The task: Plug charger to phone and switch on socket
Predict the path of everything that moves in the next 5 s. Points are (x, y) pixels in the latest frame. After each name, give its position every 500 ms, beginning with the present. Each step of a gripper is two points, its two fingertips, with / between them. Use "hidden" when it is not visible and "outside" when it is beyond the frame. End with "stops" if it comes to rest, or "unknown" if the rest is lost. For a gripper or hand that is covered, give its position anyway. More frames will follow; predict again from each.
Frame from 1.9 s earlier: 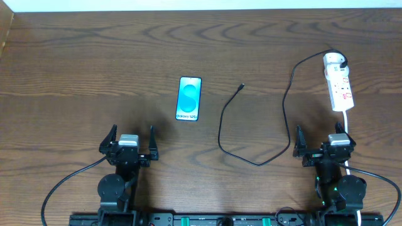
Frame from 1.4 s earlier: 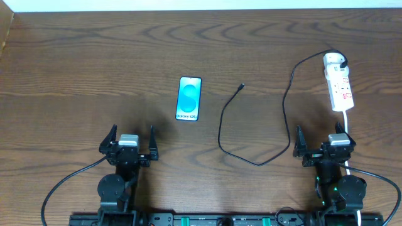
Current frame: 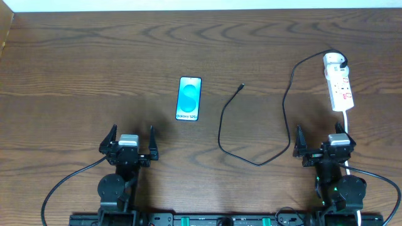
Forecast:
robot's left gripper: (117, 126)/(151, 128) (117, 126)/(151, 128) (117, 126)/(151, 128) (117, 126)/(151, 128) (121, 118)/(154, 122) (123, 84)/(157, 90) (135, 54)/(168, 61) (163, 72)/(191, 78) (170, 80)/(196, 85) (174, 87)/(200, 93) (175, 89)/(201, 93)

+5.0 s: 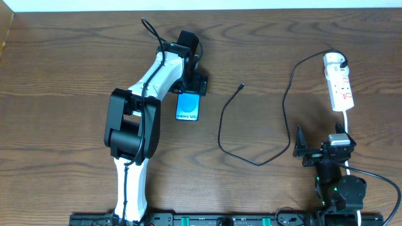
blue-screen Galaxy phone: (188, 99) (187, 99) (187, 99) (187, 100) (188, 100) (188, 98) (187, 92) (184, 85) (184, 82) (186, 77) (187, 73)
robot's left gripper: (175, 89)/(201, 93) (174, 95)/(200, 98) (177, 97)/(202, 99) (177, 98)/(200, 101) (178, 98)/(200, 101) (179, 98)/(199, 101) (178, 87)/(200, 88) (174, 84)/(194, 79) (176, 86)/(192, 72) (185, 86)/(194, 65) (189, 82)/(196, 60)

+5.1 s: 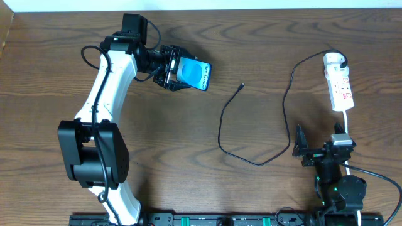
blue-screen Galaxy phone: (187, 72) (187, 72) (187, 72) (187, 72) (187, 72) (188, 72) (189, 72) (190, 72) (190, 72) (192, 72) (199, 70)
robot's right gripper: (298, 127)/(333, 124) (300, 117)/(335, 116) (298, 96)/(333, 98) (286, 67)/(316, 71) (255, 64)/(278, 68) (239, 57)/(257, 61) (228, 63)/(246, 68) (206, 66)/(224, 68) (192, 74)/(203, 74) (196, 73)/(200, 73) (198, 72)/(198, 72)

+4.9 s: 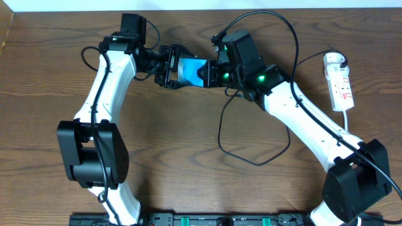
blue-screen Galaxy phone: (196, 73) (212, 56) (223, 37) (211, 21) (203, 19) (202, 16) (204, 13) (207, 16) (192, 40) (187, 61) (186, 69)
robot's left gripper: (192, 82)/(196, 59) (191, 84)/(197, 54) (192, 61)/(201, 35) (194, 27)/(199, 3) (193, 15)/outside (198, 7)/outside (198, 1)/(198, 0) (201, 2)/(201, 1) (182, 27)/(183, 26) (185, 53)/(186, 52) (185, 59)/(185, 58)
robot's right gripper: (199, 72)/(199, 72) (206, 66)/(206, 66) (227, 38)/(227, 38) (216, 25)/(216, 25) (209, 24)/(209, 24) (209, 21)/(209, 21) (209, 17)/(209, 17) (207, 15)/(208, 24) (225, 30)/(237, 42) (236, 66)/(253, 74) (232, 87)/(243, 93)

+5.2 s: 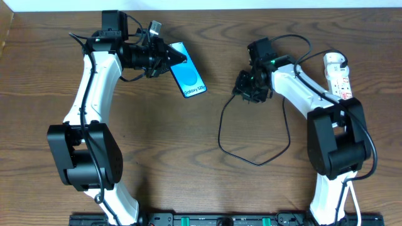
blue-screen Galaxy phone: (186, 70) (186, 70) (186, 70) (186, 70) (187, 69) (189, 50) (189, 26) (190, 25) stops
black charger cable: (283, 107) (283, 107) (283, 107) (283, 107) (283, 107) (283, 106) (281, 105) (279, 104) (278, 102) stops
robot's left gripper: (185, 59)/(185, 58) (185, 59)/(185, 58) (185, 59)/(185, 59) (185, 59)/(185, 59) (185, 58)/(186, 57) (189, 37)/(190, 37) (187, 6)/(187, 6) (185, 1)/(185, 1) (186, 2)/(186, 1) (190, 5)/(190, 5) (190, 7)/(190, 7)
robot's right gripper: (234, 91)/(242, 96) (230, 91)/(237, 95) (228, 92)/(234, 96) (230, 91)/(233, 93) (225, 84)/(225, 84) (225, 76)/(225, 76) (219, 82)/(219, 82) (216, 75)/(216, 75) (215, 72)/(215, 72) stops

